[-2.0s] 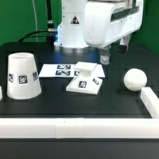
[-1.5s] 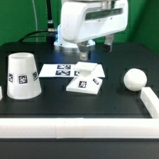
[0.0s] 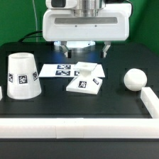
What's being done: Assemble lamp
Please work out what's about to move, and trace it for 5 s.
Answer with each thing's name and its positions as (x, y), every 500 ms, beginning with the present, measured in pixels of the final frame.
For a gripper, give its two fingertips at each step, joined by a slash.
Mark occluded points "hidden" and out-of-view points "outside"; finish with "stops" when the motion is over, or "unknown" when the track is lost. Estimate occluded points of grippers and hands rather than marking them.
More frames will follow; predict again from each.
white square lamp base: (84, 79) (84, 79) (84, 79) (85, 79) (85, 79) (87, 81) (91, 86) (100, 94) (119, 105) (133, 109) (133, 110)
gripper: (72, 58)/(100, 57) (74, 60)/(100, 63) (74, 64)/(100, 66) (72, 67)/(98, 69) (75, 68)/(95, 69) (77, 69)/(97, 70) (83, 75)/(104, 75) (87, 80)/(110, 80) (106, 92)/(132, 91) (124, 97)/(151, 95) (121, 97)/(153, 95)

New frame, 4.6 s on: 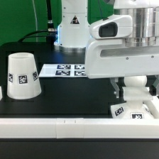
gripper: (124, 97)/(151, 95) (116, 95)/(150, 93) (116, 75)/(151, 74) (128, 70)/outside (126, 72)/(158, 71) (120, 71)/(151, 71) (125, 71)/(155, 71) (124, 74)/(153, 74) (128, 76)/(156, 75) (121, 76)/(149, 76) (125, 83)/(152, 83)

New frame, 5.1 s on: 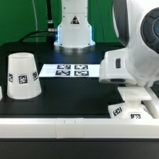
white lamp bulb: (136, 79) (137, 79) (136, 69) (137, 61) (141, 49) (147, 40) (148, 40) (142, 39) (132, 46) (134, 52) (140, 56)
gripper: (125, 84)/(152, 84) (127, 84)/(149, 84) (127, 83)/(149, 83) (125, 59)/(150, 56) (128, 58)/(153, 56) (135, 41)/outside (135, 41)/outside (133, 30)/outside (116, 37)/(146, 35) (118, 41)/(148, 39) (129, 45)/(158, 43)

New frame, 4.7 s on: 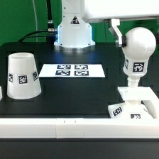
white lamp bulb: (138, 55) (141, 56) (140, 61) (139, 66) (138, 67) (137, 68) (133, 69) stops
gripper: (127, 45)/(157, 43) (130, 47)/outside (129, 51)/(158, 49) (127, 58)/(156, 55) (128, 60)/(157, 57) (125, 60)/outside (125, 52)/outside (125, 48)/outside (116, 43)/(152, 39) (118, 50)/(153, 45) (118, 60)/(153, 55)

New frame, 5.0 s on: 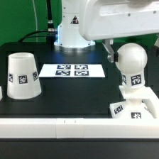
white lamp bulb: (132, 69) (132, 69) (135, 69) stops
gripper: (118, 60)/(153, 55) (116, 64)/(150, 60) (121, 63)/(149, 59) (120, 62)/(150, 60) (120, 60)/(150, 63) (127, 58)/(148, 65) (127, 57)/(151, 65) (123, 58)/(155, 64) (119, 61)/(157, 61) (119, 65)/(153, 59) (122, 64)/(148, 59)

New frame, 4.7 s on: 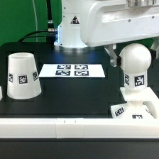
gripper: (121, 64)/(149, 59) (121, 64)/(149, 59) (121, 62)/(152, 61) (125, 60)/(153, 64) (132, 58)/(154, 66) (127, 58)/(158, 64) (123, 60)/outside (120, 63)/(156, 60) (123, 66)/(149, 61) (123, 66)/(150, 61) (123, 63)/(154, 64)

